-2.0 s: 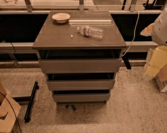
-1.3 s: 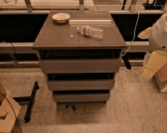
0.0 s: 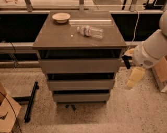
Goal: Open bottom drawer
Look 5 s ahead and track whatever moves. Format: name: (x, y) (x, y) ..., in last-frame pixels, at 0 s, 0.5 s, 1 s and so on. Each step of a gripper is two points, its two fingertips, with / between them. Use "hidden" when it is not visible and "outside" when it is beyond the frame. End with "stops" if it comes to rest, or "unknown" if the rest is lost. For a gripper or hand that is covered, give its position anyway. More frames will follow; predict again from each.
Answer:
robot gripper: (124, 54)/(127, 89) (121, 59)/(123, 91) (117, 64)/(120, 94) (113, 69)/(115, 97) (110, 74)/(108, 100) (108, 78)/(104, 102) (106, 83)/(102, 105) (105, 85)/(101, 106) (104, 87)/(100, 107) (101, 89)/(98, 108) (100, 90)/(96, 108)

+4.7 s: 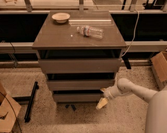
gray drawer: (81, 96) (81, 96) (81, 96) (81, 96) (81, 96) (81, 96) (81, 96) (81, 96) (81, 98) stops
robot gripper: (100, 90)/(97, 109) (100, 90)/(96, 108) (100, 91)/(96, 108) (99, 92)/(94, 107) (98, 92)/(93, 106) (99, 91)/(93, 104) (98, 91)/(92, 102) (96, 92)/(91, 100) (93, 96)/(92, 99) (93, 97)/(92, 99) (92, 98)/(92, 99)

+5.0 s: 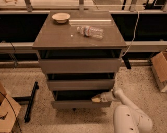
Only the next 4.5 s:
gray drawer: (81, 99) (81, 99) (81, 99) (81, 100) (81, 101) (81, 103) (81, 103) (81, 103) (82, 105) (82, 106)
robot gripper: (92, 98)/(92, 99) (93, 97)/(92, 99) (94, 98)/(91, 105) (97, 97)/(92, 107) (97, 100)/(92, 108) (96, 102)/(92, 108) (97, 101)/(92, 108) (99, 104)/(93, 114) (101, 107)/(94, 117) (102, 109)/(95, 118)

